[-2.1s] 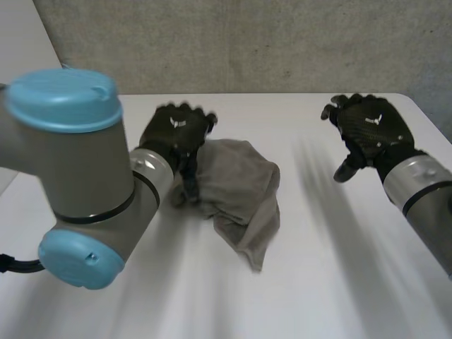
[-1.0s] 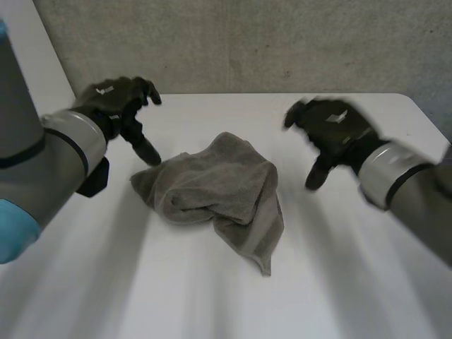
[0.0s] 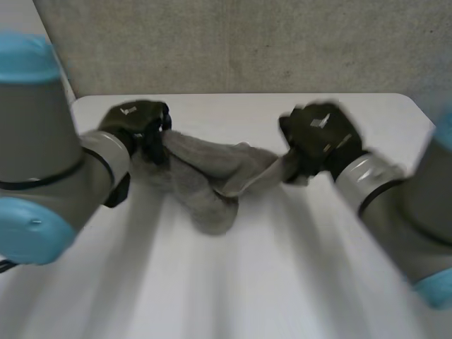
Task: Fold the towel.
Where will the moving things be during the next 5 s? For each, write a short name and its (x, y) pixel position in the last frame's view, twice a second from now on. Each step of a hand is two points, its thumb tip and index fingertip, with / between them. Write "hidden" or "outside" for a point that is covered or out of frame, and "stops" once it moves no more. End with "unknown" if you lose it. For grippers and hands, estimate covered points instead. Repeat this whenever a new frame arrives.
gray towel: (211, 173) (218, 208) (220, 210) (222, 208) (224, 205) (227, 197) (231, 185) (234, 173) (235, 168) (234, 168) (238, 168)
left black-gloved robot hand: (160, 160)/(167, 133) (150, 184)/(162, 161) (171, 243)/(196, 178) (172, 242)/(200, 185) (137, 186)/(148, 155) (128, 170)/(136, 143) (134, 181)/(149, 142) (141, 192)/(163, 142) (162, 203)/(184, 164) (192, 215)/(210, 201) (169, 195)/(188, 169)
right black-gloved robot hand: (292, 178)/(288, 147) (344, 164)/(328, 148) (338, 177)/(325, 162) (344, 183)/(329, 169) (357, 190)/(340, 177) (356, 196)/(339, 181) (347, 201)/(330, 183) (338, 206)/(321, 186) (335, 210)/(318, 189) (335, 215)/(317, 193) (349, 199)/(332, 178)

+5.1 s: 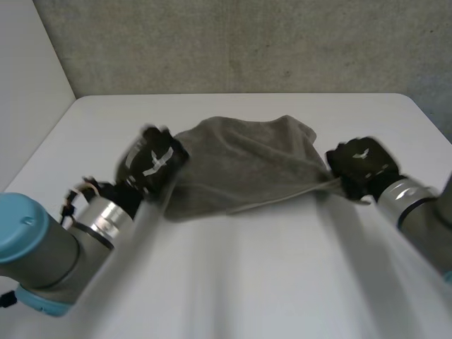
gray towel: (239, 168) (252, 180) (238, 82) (230, 43) (232, 96) (234, 148) (235, 169) (237, 167) (245, 164) (238, 106) (232, 62)
left black-gloved robot hand: (164, 191)/(184, 162) (95, 179)/(105, 149) outside outside outside (134, 198)/(153, 157) (150, 209)/(165, 182) (144, 200)/(161, 179) (80, 127)/(95, 102) outside outside
right black-gloved robot hand: (352, 196)/(335, 174) (419, 172)/(396, 155) outside outside outside (352, 202)/(335, 179) (350, 205)/(335, 183) (357, 194)/(342, 174) (412, 121)/(392, 101) outside outside

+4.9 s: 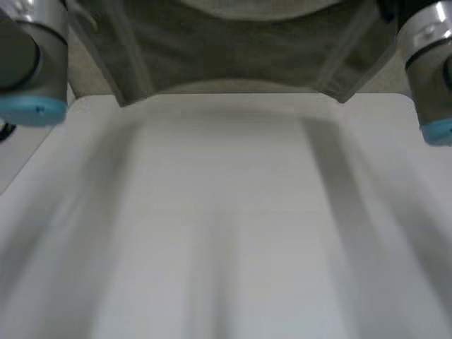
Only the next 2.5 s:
gray towel: (230, 48) (242, 120) (252, 177) (249, 178) (246, 179) (244, 179)
left black-gloved robot hand: outside outside (86, 184)/(97, 155) (106, 178)/(111, 133) (126, 171)/(125, 112) (138, 176)/(127, 108)
right black-gloved robot hand: outside outside (408, 174)/(385, 149) (392, 185)/(369, 152) (376, 196)/(354, 154) (370, 218)/(361, 189)

